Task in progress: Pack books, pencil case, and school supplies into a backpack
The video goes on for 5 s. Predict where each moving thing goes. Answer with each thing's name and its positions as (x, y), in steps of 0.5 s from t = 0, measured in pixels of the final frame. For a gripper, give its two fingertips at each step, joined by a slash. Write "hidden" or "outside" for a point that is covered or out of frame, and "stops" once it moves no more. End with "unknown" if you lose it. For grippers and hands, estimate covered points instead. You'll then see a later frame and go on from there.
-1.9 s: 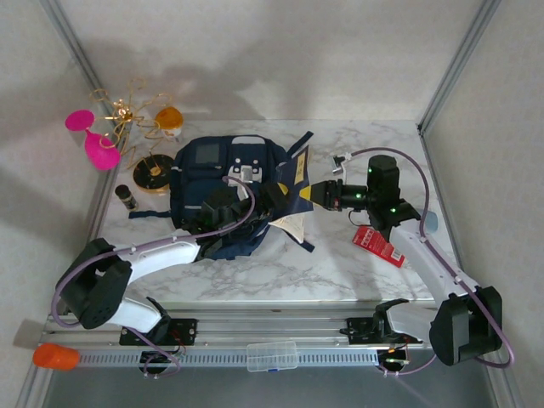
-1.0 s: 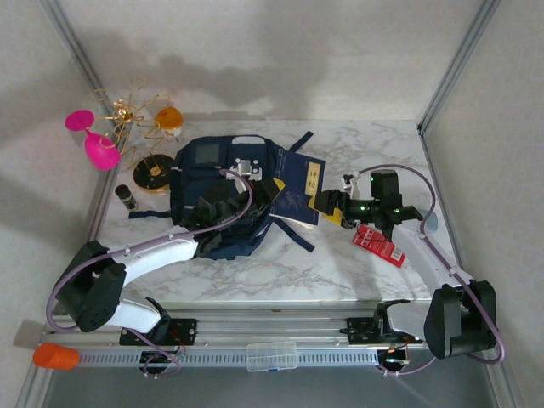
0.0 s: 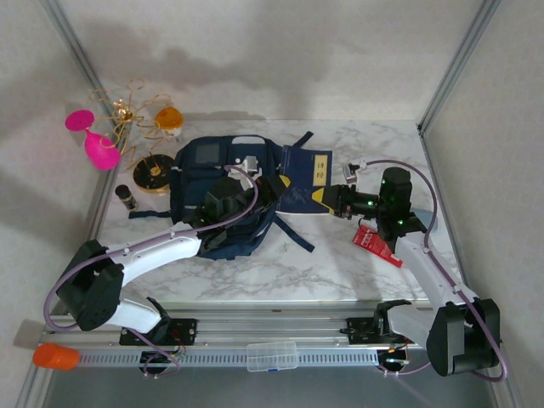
dark blue book with yellow label: (304, 180) (317, 183) (323, 188) (337, 185) (345, 185) (350, 185) (348, 187) (341, 190) (295, 204) (263, 202) (258, 199)
navy blue backpack: (228, 195) (228, 195) (228, 195) (242, 191) stops
left gripper: (290, 181)/(286, 190) (276, 185)/(279, 199) (260, 231)/(258, 244) (303, 216)/(300, 229) (294, 224)/(288, 238) (287, 228)/(280, 241) (283, 221)/(278, 231) (278, 209)/(274, 216) (269, 189)/(268, 195) (265, 178)/(264, 184) (263, 178)/(261, 184)
right gripper: (312, 196)/(317, 201) (322, 198)/(325, 202) (327, 202)/(330, 206) (339, 199)/(342, 202) (346, 198)/(349, 202) (350, 198)/(353, 202) (348, 200)/(351, 204) (343, 203)/(345, 207) (303, 218)/(304, 221) (268, 211)/(270, 214) (265, 209)/(268, 212)

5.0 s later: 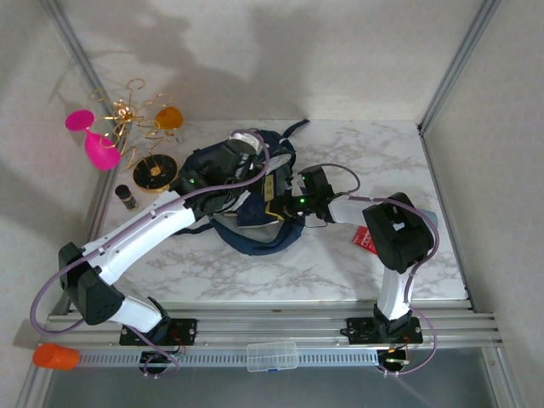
dark blue book with yellow label: (258, 199) (250, 196) (245, 195) hidden hidden hidden hidden hidden hidden hidden hidden
navy blue backpack: (243, 190) (243, 191) (244, 191) (249, 188) (253, 185) (253, 184) (253, 184) (253, 184) (256, 183) (261, 181) (263, 180)
left gripper: (263, 178)/(261, 184) (260, 180)/(258, 186) (265, 179)/(264, 187) (282, 175)/(280, 188) (298, 171)/(297, 190) (258, 196)/(259, 213) (224, 214)/(227, 229) (229, 216)/(230, 228) (236, 215)/(235, 224) (246, 213)/(243, 220) (250, 212)/(249, 219)
right gripper: (265, 209)/(268, 212) (267, 209)/(270, 217) (276, 207)/(280, 218) (296, 203)/(299, 212) (316, 198)/(319, 206) (293, 216)/(295, 224) (273, 229)/(273, 238) (275, 225)/(276, 234) (265, 220)/(266, 229) (249, 216)/(251, 225) (256, 215)/(258, 223)

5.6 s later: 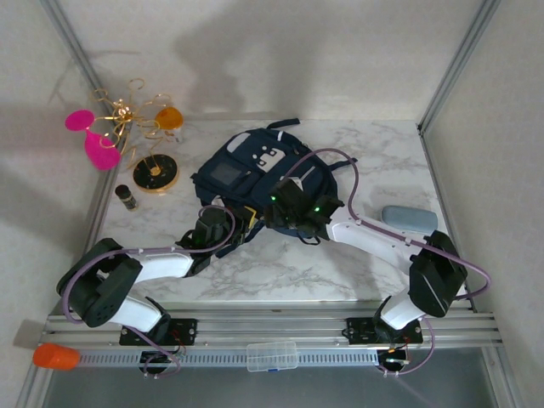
navy blue backpack: (264, 179) (264, 179) (264, 179) (266, 179) (266, 179) (266, 179) (266, 180) (269, 181) (291, 183) (291, 184) (287, 186)
left gripper: (256, 212)/(255, 218) (257, 212)/(256, 218) (258, 212)/(257, 218) (258, 211)/(257, 217) (258, 211)/(257, 217) (258, 211)/(257, 217) (255, 210)/(254, 216) (248, 201)/(246, 208) (252, 191)/(249, 198) (257, 207)/(253, 219) (259, 212)/(257, 218)
right gripper: (264, 214)/(266, 222) (272, 215)/(274, 224) (280, 216)/(281, 225) (261, 223)/(264, 233) (253, 221)/(255, 231) (256, 220)/(258, 228) (263, 221)/(265, 228) (284, 229)/(285, 236) (277, 235)/(279, 242) stops

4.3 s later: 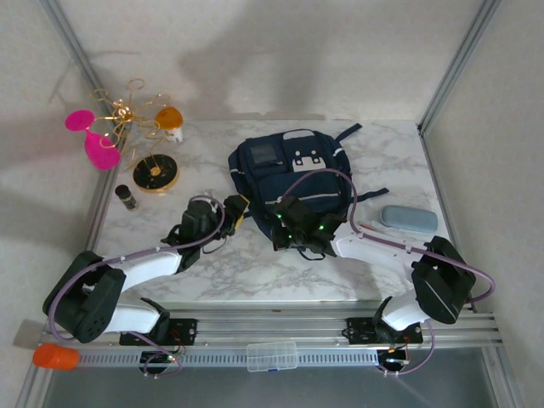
navy blue backpack: (291, 184) (291, 184) (282, 187) (276, 189) (275, 189) (277, 189) (280, 190) stops
left gripper: (249, 201)/(243, 218) (269, 214)/(267, 221) (243, 209)/(241, 214) (242, 208)/(237, 221) (253, 217)/(249, 231) (235, 216)/(233, 228) (213, 209)/(210, 222) (234, 213)/(231, 228) (256, 217)/(252, 233) (265, 222)/(262, 236) (269, 226)/(267, 236)
right gripper: (273, 235)/(275, 241) (271, 235)/(273, 241) (280, 239)/(281, 246) (272, 241)/(274, 248) (265, 241)/(266, 248) (277, 241)/(278, 248) (292, 241)/(294, 247) (285, 241)/(287, 247) (278, 241)/(280, 247) stops

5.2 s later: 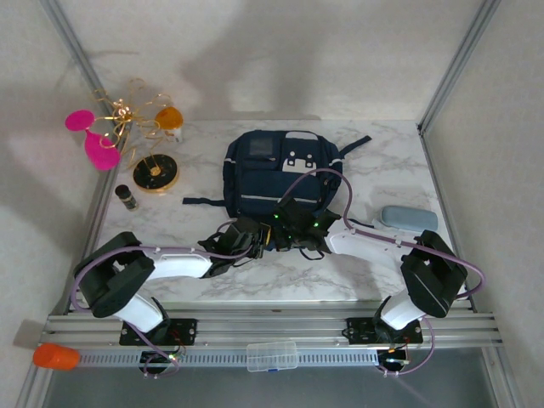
navy blue backpack: (281, 188) (273, 184) (265, 185) (264, 189) (262, 187) (259, 186) (255, 188) (253, 190) (253, 191) (255, 190) (257, 190)
left gripper: (271, 227)/(269, 235) (245, 211)/(244, 218) (218, 205)/(214, 215) (241, 211)/(233, 232) (258, 223)/(251, 242) (244, 225)/(242, 233) (234, 223)/(231, 233) (233, 214)/(228, 230) (232, 211)/(229, 222) (232, 203)/(230, 211) (244, 196)/(245, 208)
right gripper: (275, 238)/(277, 245) (279, 234)/(280, 241) (287, 229)/(289, 235) (279, 232)/(280, 239) (279, 231)/(280, 237) (283, 223)/(284, 229) (289, 213)/(290, 221) (281, 199)/(282, 209) (261, 189)/(263, 200) (262, 190)/(265, 198) (261, 185)/(263, 191)

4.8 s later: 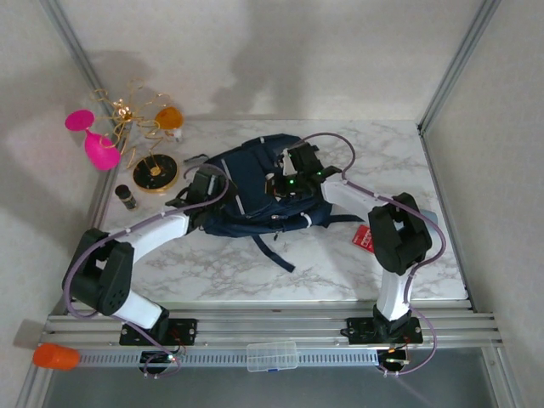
left gripper: (237, 189)/(235, 197) (255, 207)/(261, 225) (275, 219)/(272, 231) (270, 215)/(267, 226) (265, 211)/(261, 221) (255, 205)/(252, 216) (257, 205)/(254, 221) (254, 206)/(249, 222) (253, 207)/(249, 224) (259, 209)/(255, 227) (260, 209)/(257, 223)
right gripper: (266, 184)/(268, 191) (254, 186)/(257, 191) (254, 185)/(257, 190) (254, 184)/(256, 189) (253, 183)/(256, 188) (254, 181)/(257, 186) (254, 181)/(257, 186) (254, 181)/(257, 186) (254, 181)/(257, 186) (256, 180)/(258, 185) (258, 178)/(261, 184)

